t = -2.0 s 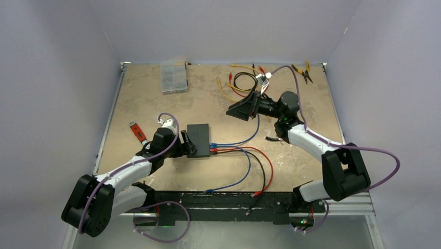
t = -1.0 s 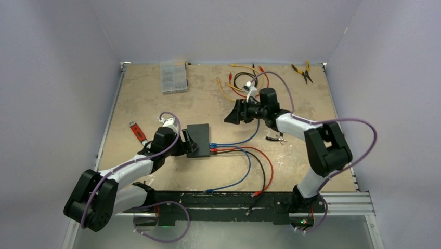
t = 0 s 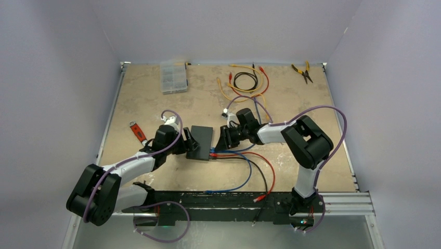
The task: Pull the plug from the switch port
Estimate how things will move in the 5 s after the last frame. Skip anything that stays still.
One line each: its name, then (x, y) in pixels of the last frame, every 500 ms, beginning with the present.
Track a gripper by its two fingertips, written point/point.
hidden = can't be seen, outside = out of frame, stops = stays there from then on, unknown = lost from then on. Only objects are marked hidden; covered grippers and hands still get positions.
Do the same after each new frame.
robot's right gripper: (215, 150)/(218, 149) (214, 148)/(219, 147) (210, 146)/(213, 146) (211, 147)/(213, 146) (210, 149)/(213, 148) (210, 149)/(210, 149) (210, 149)/(210, 149) (213, 148)/(213, 148) (218, 149)/(218, 149) (216, 143)/(216, 143) (216, 138)/(216, 138)

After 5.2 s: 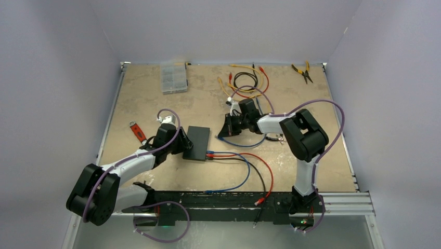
blue ethernet cable: (249, 131) (255, 130) (258, 129) (258, 128) (255, 132) (248, 134) (239, 128) (234, 117) (223, 104) (236, 84) (244, 79)
robot's right gripper: (219, 136)/(219, 136) (228, 133)/(234, 132) (231, 139)/(241, 136) (234, 135)/(237, 134) (233, 134)/(233, 134) (223, 130)/(223, 130) (216, 119)/(216, 119) (224, 105)/(224, 105) (215, 95)/(215, 95) (221, 58)/(221, 58) (234, 66)/(234, 66)

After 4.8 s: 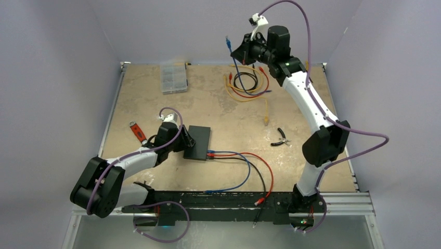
blue ethernet cable: (243, 76) (246, 83) (248, 88) stops
robot's right gripper: (231, 54)/(231, 54) (234, 79)/(234, 79) (227, 71)/(227, 71) (227, 75)/(238, 73) (228, 79)/(241, 77) (215, 118)/(227, 114) (216, 144)/(222, 142) (209, 148)/(213, 147) (204, 145)/(207, 145) (203, 144)/(208, 142) (212, 145)/(216, 144)

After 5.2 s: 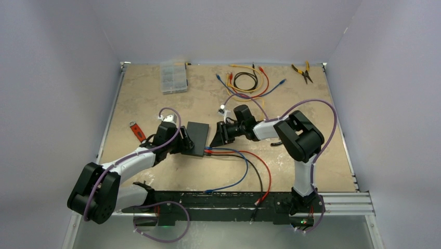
black network switch: (195, 139) (195, 139) (196, 139) (196, 139) (199, 139) (201, 139) (203, 138) (205, 137) (202, 137) stops
robot's right gripper: (210, 146)/(213, 145) (206, 147)/(208, 147) (206, 148)/(206, 148) (206, 148)/(206, 148) (209, 148)/(210, 148) (212, 146)/(213, 146) (215, 145)/(215, 145) (219, 145)/(220, 145) (211, 146)/(211, 146) stops

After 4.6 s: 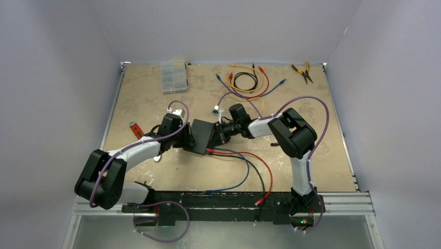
blue ethernet cable: (231, 169) (232, 169) (232, 169) (236, 173) (236, 173) (238, 169) (239, 167) (239, 167) (238, 166) (238, 161) (239, 154)
robot's right gripper: (208, 147)/(209, 147) (211, 146)/(212, 146) (214, 145)/(214, 145) (221, 148)/(222, 148) (222, 146)/(223, 145) (229, 133)/(233, 133) (237, 133)/(244, 132) (237, 140)/(244, 138) (238, 137)/(239, 137) (236, 138)/(236, 138) (227, 120)/(227, 120)

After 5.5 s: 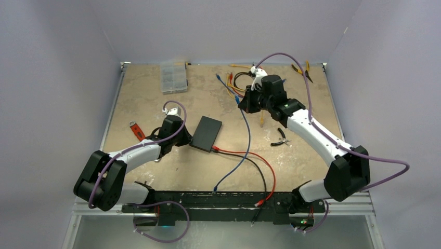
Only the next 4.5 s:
blue ethernet cable: (240, 147) (243, 123) (245, 101) (246, 75) (250, 75) (255, 88) (261, 91) (256, 91) stops
robot's right gripper: (239, 105)/(239, 105) (242, 84)/(242, 84) (255, 64)/(255, 64) (258, 38)/(258, 38) (264, 42)/(264, 42) (277, 65)/(277, 65) (281, 67)/(284, 70) (278, 65)/(286, 72) (255, 77)/(265, 81) (235, 106)/(245, 106)

